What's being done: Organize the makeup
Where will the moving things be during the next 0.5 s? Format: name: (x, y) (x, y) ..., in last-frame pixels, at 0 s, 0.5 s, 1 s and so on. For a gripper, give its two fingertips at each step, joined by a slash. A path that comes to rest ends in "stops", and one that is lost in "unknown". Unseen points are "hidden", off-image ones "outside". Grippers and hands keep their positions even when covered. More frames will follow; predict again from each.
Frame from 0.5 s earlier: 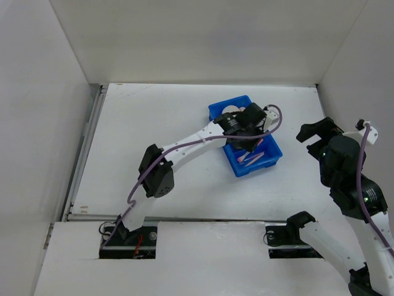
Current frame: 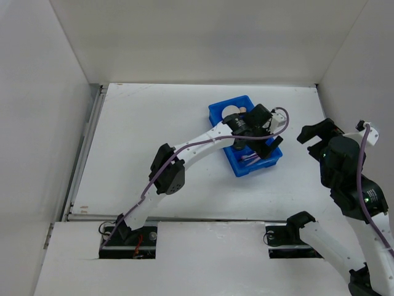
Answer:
robot's left gripper: (254, 143)/(269, 157) (194, 119)/(217, 128)
robot's right gripper: (305, 126)/(325, 142) (296, 123)/(315, 140)

